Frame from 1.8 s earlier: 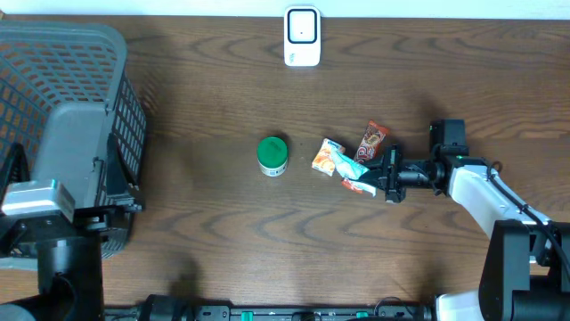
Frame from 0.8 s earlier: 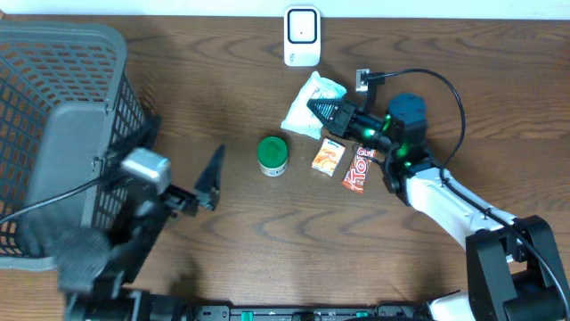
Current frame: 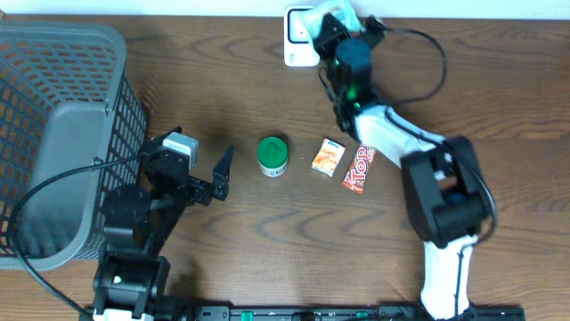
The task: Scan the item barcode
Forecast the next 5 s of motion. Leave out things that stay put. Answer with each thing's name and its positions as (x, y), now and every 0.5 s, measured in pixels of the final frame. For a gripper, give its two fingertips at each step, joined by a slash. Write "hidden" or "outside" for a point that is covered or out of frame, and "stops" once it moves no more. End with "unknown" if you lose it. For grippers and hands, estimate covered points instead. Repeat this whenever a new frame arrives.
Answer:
light teal wipes packet: (330, 20) (309, 13) (399, 47) (492, 102) (529, 157) (545, 177) (553, 179) (561, 180) stops
robot's left gripper: (181, 128)/(229, 145) (173, 128)/(222, 140) (167, 117)/(218, 129) (177, 115)/(226, 128) (184, 142)/(229, 154) (192, 167)/(233, 176) (195, 221)/(233, 227) (188, 199)/(229, 208) (186, 196)/(228, 205) (182, 191)/(226, 202) (182, 191)/(226, 202)
robot's right gripper: (326, 15)/(327, 16) (307, 12)/(308, 12) (372, 16)/(373, 17) (515, 92)/(516, 93) (534, 145)/(535, 146) (568, 152)/outside (536, 59)/(568, 90) (381, 52)/(424, 61) (270, 143)/(311, 141) (248, 142)/(291, 136) (254, 161)/(293, 155)

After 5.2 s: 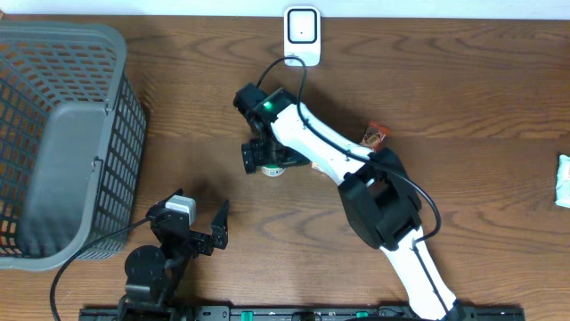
white jar with green lid: (273, 156) (274, 156) (280, 156) (281, 157) (282, 158) (301, 163) (325, 163) (315, 135) (308, 33) (304, 16) (365, 32)
robot's right gripper: (256, 171)/(293, 165) (264, 170)/(289, 168) (262, 161)/(298, 169) (269, 158)/(294, 170) (271, 160)/(294, 170) (285, 167)/(309, 176) (312, 169)/(336, 178) (298, 152)/(322, 155) (294, 24)/(321, 23) (289, 21)/(313, 20) (336, 21)/(367, 19)

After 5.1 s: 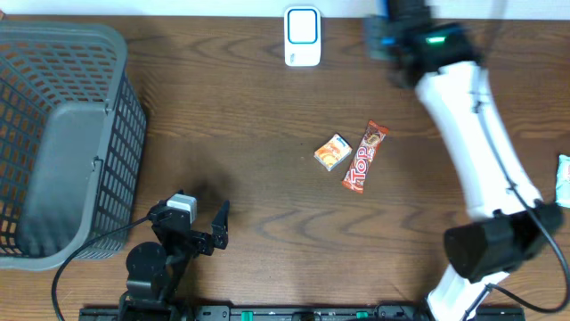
white jar with green lid: (381, 36) (527, 110) (543, 157) (551, 166) stops
robot's right gripper: (375, 32)/(407, 33) (516, 108)/(540, 126) (542, 154)/(568, 184) (488, 59)/(533, 89) (323, 128)/(342, 123) (310, 130)/(313, 129) (335, 178)/(335, 178) (333, 139)/(333, 139) (329, 155)/(331, 155) (308, 140)/(346, 158) (316, 143)/(350, 165)

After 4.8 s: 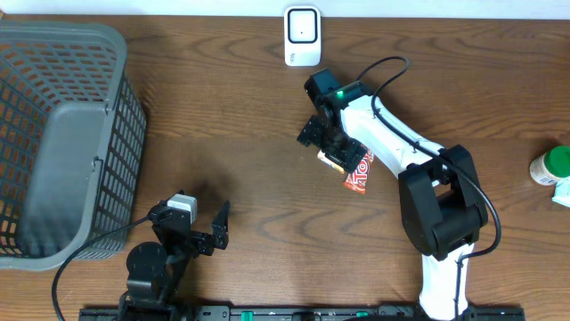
small orange packet: (337, 155) (336, 155) (342, 161) (348, 170) (345, 173) (320, 111) (305, 74) hidden hidden (506, 101) (516, 127)
robot's right gripper: (310, 146)/(344, 167) (318, 143)/(351, 164) (332, 149)/(345, 157) (342, 172)/(358, 176) (335, 187)/(354, 190) (315, 133)/(329, 136) (295, 8)/(313, 8) (301, 16)/(319, 16) (320, 25)/(334, 25) (495, 78)/(512, 86) (508, 119)/(538, 139)

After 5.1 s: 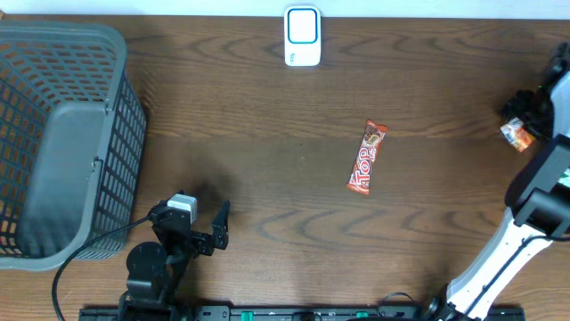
red Top candy bar: (367, 158) (367, 158) (367, 158) (367, 158) (365, 158) (353, 154) (322, 150) (316, 152) (329, 149) (337, 147) (341, 146)
robot's right gripper: (515, 120)/(547, 143) (453, 88)/(462, 93) (352, 151)/(390, 166) (341, 143)/(366, 152) (363, 161)/(377, 165) (378, 167)/(378, 167) (315, 154)/(315, 154) (307, 167)/(307, 167) (332, 141)/(344, 144) (354, 133)/(369, 136) (380, 152)/(380, 152)

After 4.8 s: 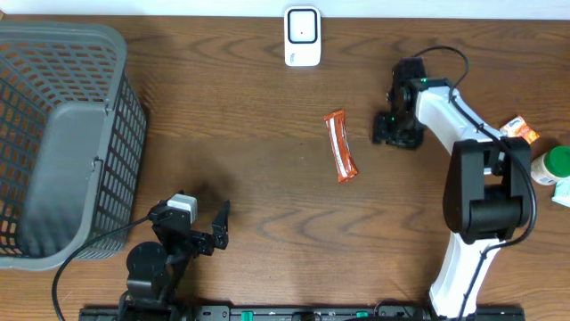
red Top candy bar: (341, 146) (341, 146) (341, 146) (340, 147) (339, 149) (346, 151) (353, 152) (354, 152) (360, 154) (356, 163) (333, 157)
robot's right gripper: (377, 144)/(396, 148) (360, 134)/(360, 134) (336, 139)/(336, 139) (349, 156)/(349, 156) (333, 126)/(334, 126) (338, 158)/(339, 158) (327, 136)/(367, 133) (337, 155)/(374, 156) (346, 156)/(373, 155) (349, 164)/(349, 164) (326, 144)/(326, 144)

